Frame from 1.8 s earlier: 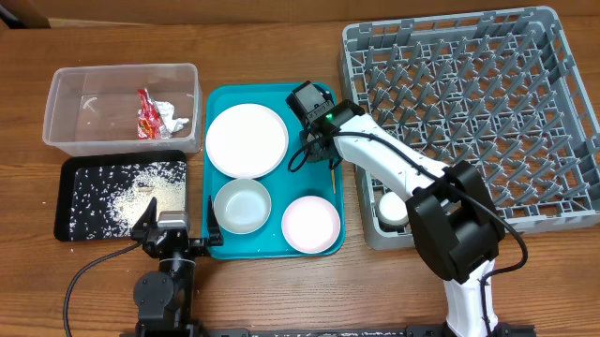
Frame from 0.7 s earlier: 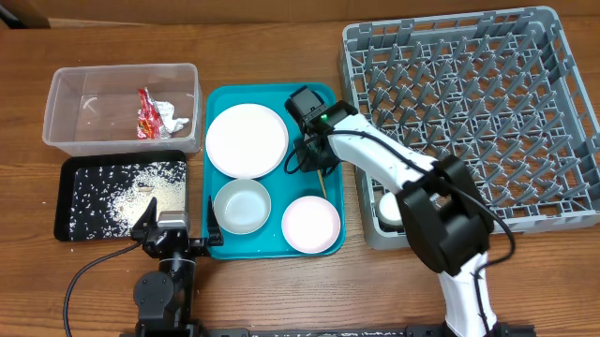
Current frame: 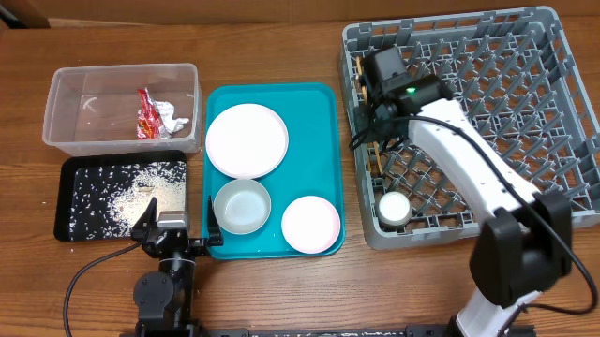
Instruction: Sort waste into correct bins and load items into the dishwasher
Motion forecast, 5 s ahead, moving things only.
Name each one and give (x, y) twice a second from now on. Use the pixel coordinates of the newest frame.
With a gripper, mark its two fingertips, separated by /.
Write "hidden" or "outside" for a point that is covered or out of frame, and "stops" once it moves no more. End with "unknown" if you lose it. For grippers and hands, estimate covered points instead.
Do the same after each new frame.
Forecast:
pink bowl: (310, 225) (310, 225) (310, 225) (307, 224) (303, 223) (336, 139) (421, 131) (466, 126) (456, 126) (444, 105) (442, 106)
robot's right gripper: (372, 127)/(374, 127) (363, 116)/(388, 112) (324, 175)/(351, 165) (318, 205)/(334, 194) (327, 205)/(327, 205) (392, 139)/(392, 139) (502, 140)/(502, 141) (471, 136)/(471, 136) (468, 138)/(468, 138) (457, 113)/(457, 114) (456, 115)/(456, 115)

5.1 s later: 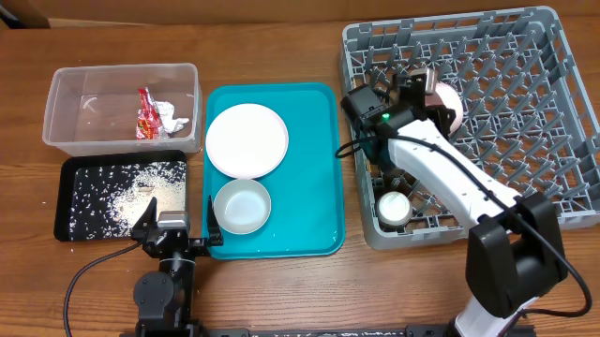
pink bowl: (442, 108) (408, 113) (397, 127) (387, 145) (383, 150) stops
pale grey bowl: (242, 206) (242, 206) (242, 206) (242, 206) (242, 206) (242, 206) (261, 205) (341, 145) (467, 92) (456, 114) (439, 119)
robot's right gripper: (454, 117)/(454, 117) (417, 127)/(417, 127) (416, 141)/(428, 139) (374, 138)/(395, 136) (296, 149)/(315, 147) (266, 206)/(280, 202) (283, 206)/(284, 206) (388, 124)/(388, 124) (482, 104)/(482, 104) (472, 124)/(472, 124) (452, 124)/(453, 124)

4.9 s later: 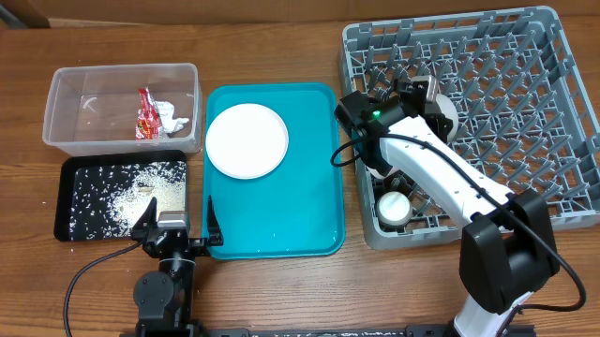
pale grey bowl: (438, 119) (442, 118) (446, 116) (438, 117) (429, 120) (440, 131) (451, 140) (451, 140) (452, 141) (455, 139) (465, 128)
robot's right gripper: (451, 126)/(451, 126) (459, 123)/(460, 123) (462, 120)/(462, 120) (467, 117)/(467, 117) (438, 136)/(440, 136) (439, 154)/(448, 154) (426, 142)/(442, 143) (432, 76)/(466, 86) (478, 137)/(495, 150) (482, 151)/(484, 152) (480, 149)/(480, 149)

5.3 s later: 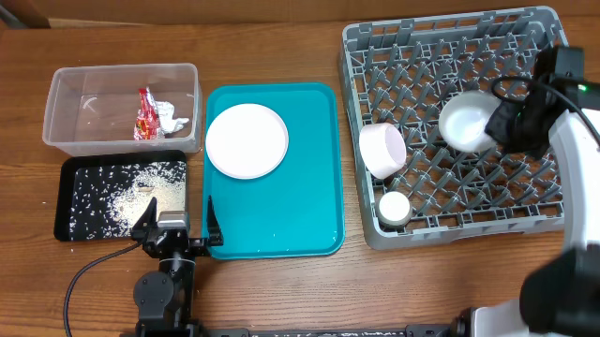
pale grey bowl: (471, 122) (460, 101) (451, 105) (444, 117) (440, 127) (429, 135) (416, 146) (412, 149) (412, 149) (412, 149) hidden
pale pink plate: (247, 140) (247, 140) (247, 140) (247, 140) (247, 140) (247, 140) (247, 140) (247, 140) (247, 140) (257, 154) (356, 91)
robot's right gripper: (499, 137)/(499, 137) (481, 107)/(481, 107) (464, 110)/(464, 110) (456, 123)/(456, 123) (446, 140)/(451, 139) (429, 143)/(437, 142) (404, 146)/(424, 143) (280, 141)/(310, 137) (279, 151)/(296, 153) (300, 152)/(300, 152) (369, 92)/(370, 92)

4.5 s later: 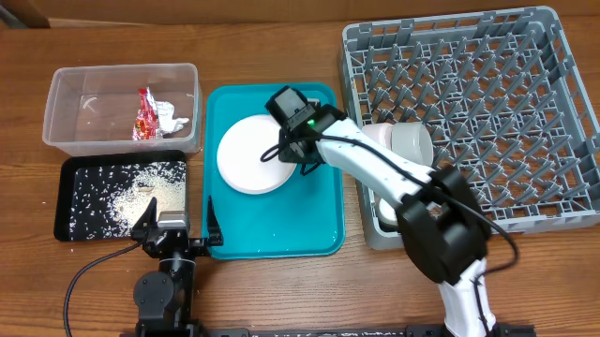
pale pink plate: (258, 154) (363, 86) (452, 55) (481, 77) (466, 88) (464, 107) (465, 118) stops
red wrapper: (148, 116) (148, 116) (148, 116) (148, 116) (147, 117) (133, 118) (125, 119) stops
robot's right gripper: (301, 149)/(301, 149) (378, 88)/(378, 88) (508, 74)/(508, 74) (502, 91)/(503, 91) (489, 83)/(493, 82) (439, 98)/(479, 85) (311, 139)/(366, 118) (371, 126)/(435, 113) (467, 137)/(525, 143) (429, 192)/(474, 186) (416, 199)/(458, 190)

